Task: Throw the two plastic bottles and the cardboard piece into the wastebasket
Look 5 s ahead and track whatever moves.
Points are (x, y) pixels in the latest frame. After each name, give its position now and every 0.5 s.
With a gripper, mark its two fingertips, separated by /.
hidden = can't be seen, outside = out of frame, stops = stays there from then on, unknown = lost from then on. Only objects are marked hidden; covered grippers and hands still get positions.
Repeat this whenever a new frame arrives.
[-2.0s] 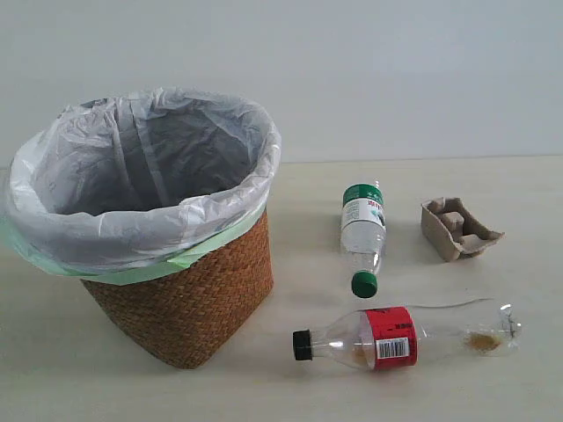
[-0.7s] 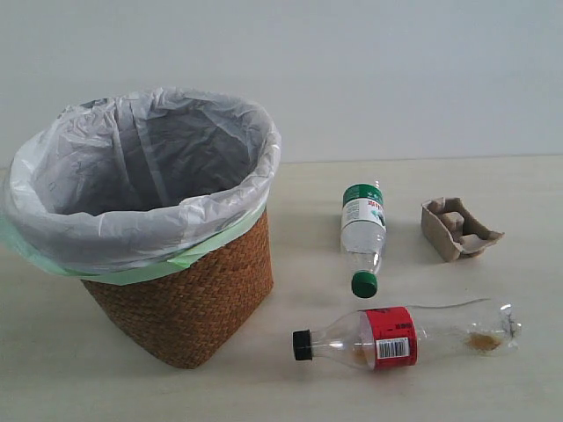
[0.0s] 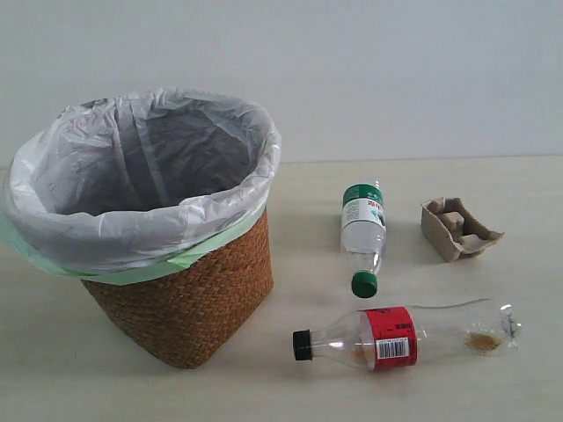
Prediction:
brown cardboard piece: (459, 229) (459, 229) (459, 229) (459, 229) (459, 229) (459, 229) (456, 230) (483, 186) (515, 212) (523, 212) hidden
robot's right gripper: outside outside outside (443, 113)/(505, 110) (428, 205)/(480, 191) (425, 229)/(471, 211) (429, 251)/(462, 241) (450, 207)/(474, 203) (485, 224)/(515, 226) (486, 232)/(519, 233) outside

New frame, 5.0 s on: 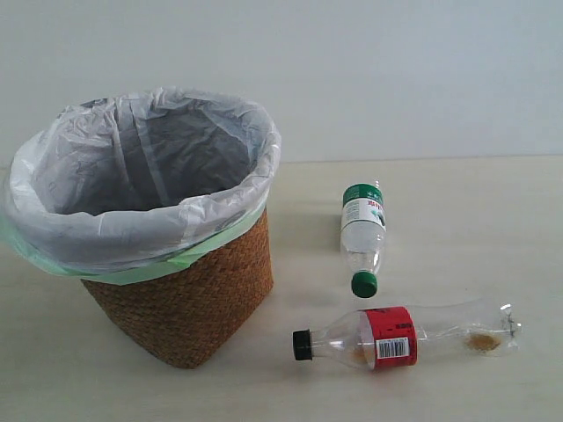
brown cardboard piece: hidden (457, 196) (161, 170) hidden hidden hidden hidden hidden hidden hidden hidden
green-capped water bottle: (363, 236) (363, 236) (363, 236) (363, 236) (363, 236) (362, 235) (354, 233) (363, 214) (416, 191) hidden hidden
robot's right gripper: outside (416, 175)/(447, 174) (286, 40)/(353, 42) (416, 146)/(480, 126) (349, 230)/(405, 224) (335, 216)/(385, 219) (329, 239)/(371, 241) (338, 234)/(377, 233) (378, 191)/(426, 188) (544, 208)/outside outside

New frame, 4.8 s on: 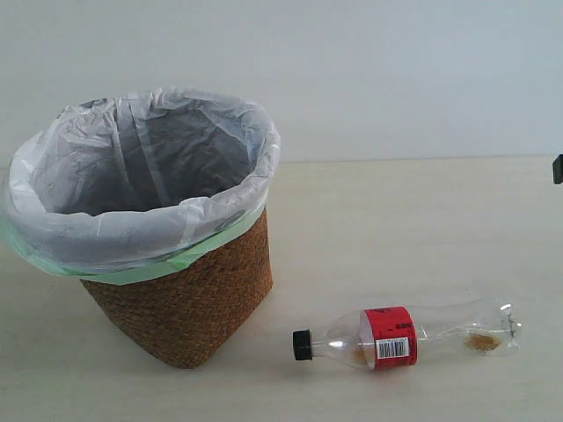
green-capped water bottle: hidden hidden (208, 26) (138, 165) (141, 217) (167, 220) stops
red-labelled cola bottle: (413, 336) (413, 336) (413, 336) (413, 336) (413, 336) (413, 336) (413, 336) (413, 336) (415, 335) (428, 284) (485, 178)
robot's right gripper: outside outside (294, 88)/(346, 97) (258, 44)/(316, 53) (423, 109)/(478, 90) (447, 260)/(477, 224) (448, 346)/(465, 291) (429, 348)/(440, 292) (431, 388)/(442, 333) (402, 327)/(425, 300) (465, 210)/(506, 196)

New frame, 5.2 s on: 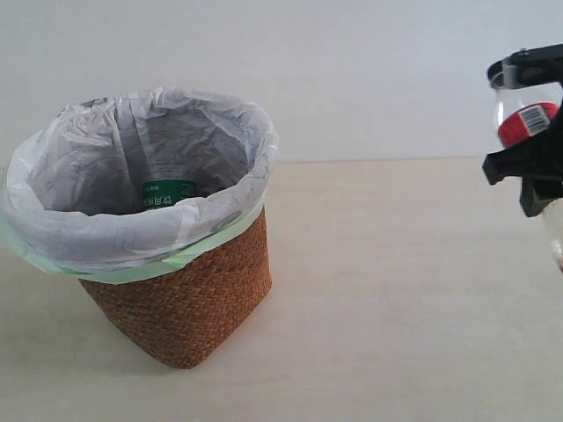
green-capped water bottle: (171, 222) (171, 222) (171, 222) (179, 222) stops
red-labelled cola bottle: (545, 167) (560, 149) (290, 57) (176, 162) (130, 204) stops
robot's right gripper: (526, 208)/outside outside (259, 56)/(312, 62) outside (368, 169)/(377, 167) (435, 267)/(444, 264) (436, 262)/(445, 260) outside outside outside outside

